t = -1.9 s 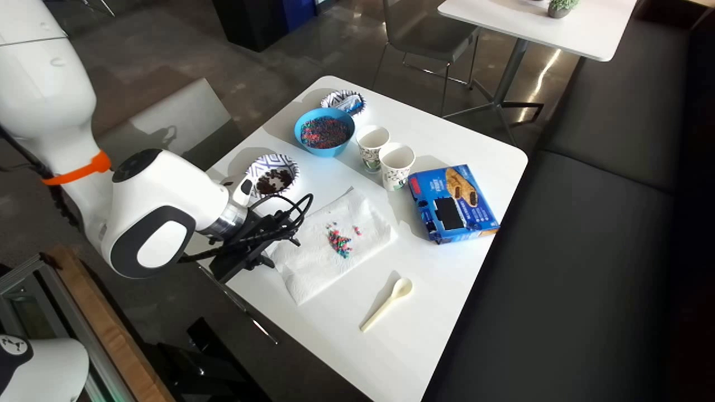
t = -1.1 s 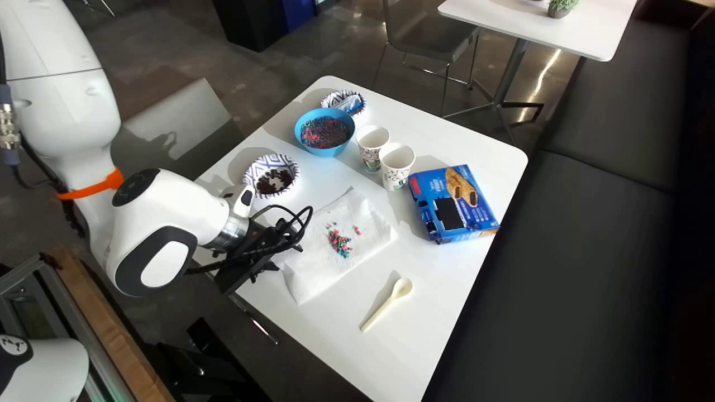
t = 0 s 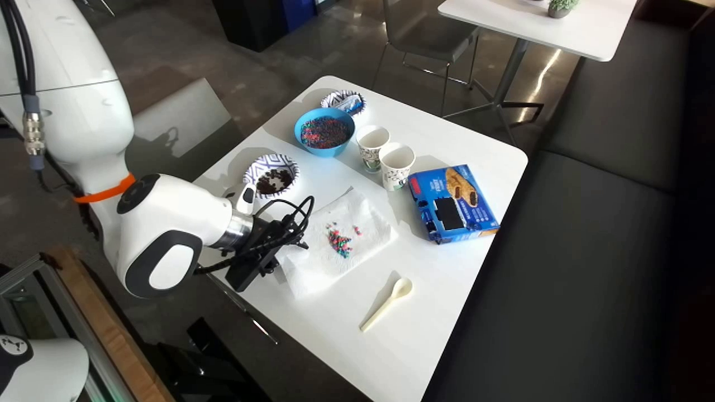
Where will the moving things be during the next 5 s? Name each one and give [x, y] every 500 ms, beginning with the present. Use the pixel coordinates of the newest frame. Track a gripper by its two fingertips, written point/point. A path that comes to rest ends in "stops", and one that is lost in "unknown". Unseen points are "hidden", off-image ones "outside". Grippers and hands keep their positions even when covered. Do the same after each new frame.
white paper towel: [333, 241] [333, 240] [333, 240] [333, 240] [333, 239] [326, 240] [318, 242] [308, 244] [284, 245] [290, 239] [293, 240]
pile of colourful candy: [340, 242] [340, 242] [340, 242] [340, 242] [340, 242] [333, 244] [323, 246] [312, 248] [288, 251] [284, 251] [281, 252]
gripper: [304, 244]/[292, 258] [301, 244]/[291, 256] [293, 246]/[287, 254] [290, 243]/[283, 251] [287, 244]/[284, 248] [285, 239]/[279, 247] [274, 246]/[273, 247] [252, 252]/[252, 252] [225, 248]/[225, 248] [236, 231]/[236, 231] [254, 223]/[254, 224]

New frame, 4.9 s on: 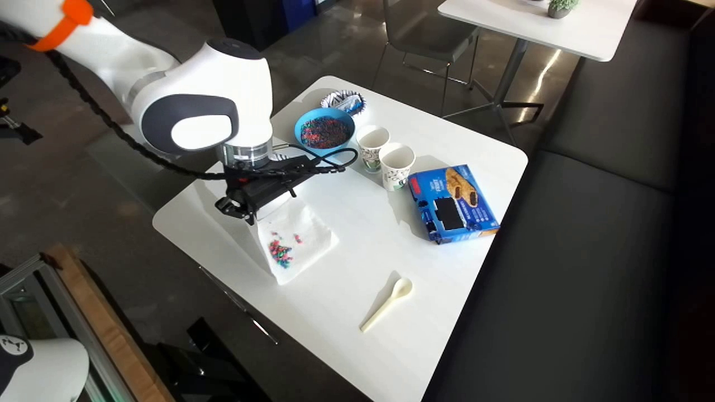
gripper: [251, 222]/[251, 222] [281, 237]/[281, 237] [296, 226]/[296, 226] [298, 212]/[298, 212] [302, 207]/[299, 212] [309, 194]/[297, 213] [313, 195]/[302, 211] [314, 198]/[303, 215] [319, 195]/[303, 219] stops

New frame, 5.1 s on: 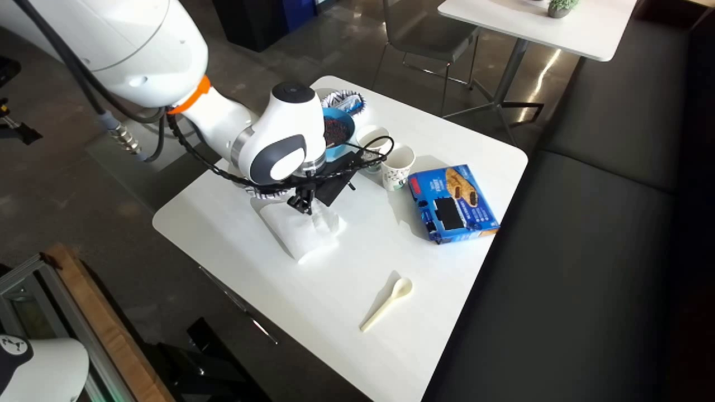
white paper towel: [303, 229] [302, 226] [297, 224] [293, 223] [298, 222] [308, 213] [313, 201] [312, 199] [306, 191] [318, 149] [315, 127]
gripper: [319, 200]/[309, 213] [313, 204]/[311, 208] [307, 205]/[307, 205] [302, 200]/[302, 201] [305, 198]/[305, 199] [305, 192]/[305, 192] [302, 181]/[302, 182] [299, 178]/[299, 179] [301, 170]/[301, 170] [306, 129]/[306, 130] [305, 108]/[305, 109]

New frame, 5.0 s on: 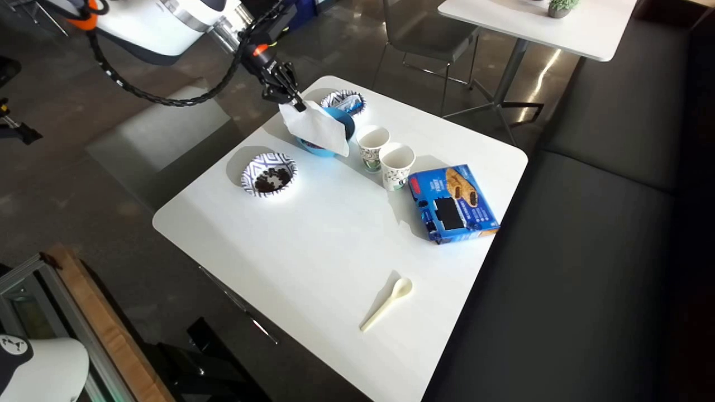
white paper towel: [315, 127] [310, 105] [305, 92] [304, 88] [304, 83] [306, 79] [306, 77] [304, 75] [304, 75] [306, 80] [312, 86]
gripper: [305, 108]/[305, 109] [297, 88]/[297, 89] [296, 72]/[296, 72] [296, 66]/[296, 67] [299, 60]/[298, 60] [305, 56]/[305, 56] stops

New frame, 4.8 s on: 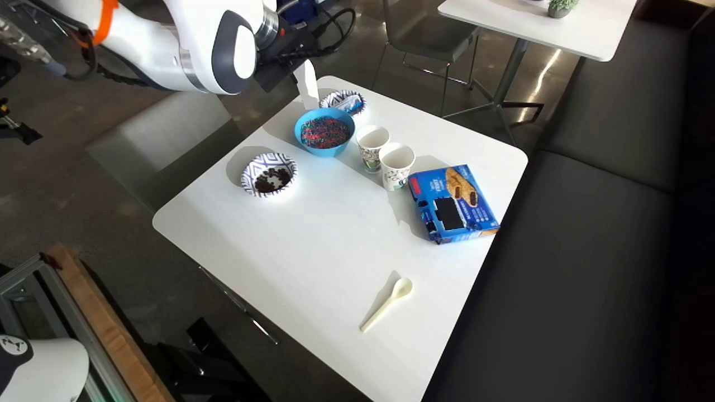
white paper towel: [307, 83] [319, 90] [304, 94] [288, 99] [260, 132] [296, 190] [333, 216] [345, 221] [349, 222] [349, 224] [356, 226]
gripper: [303, 56]/[303, 57] [314, 62]/[313, 63] [313, 74]/[312, 74] [286, 72]/[285, 72] [262, 102]/[261, 102] [300, 155]/[300, 155] [337, 186]/[336, 187] [349, 193]/[348, 194] [360, 182]/[351, 191] [347, 143]/[324, 168] [287, 134]/[251, 157]

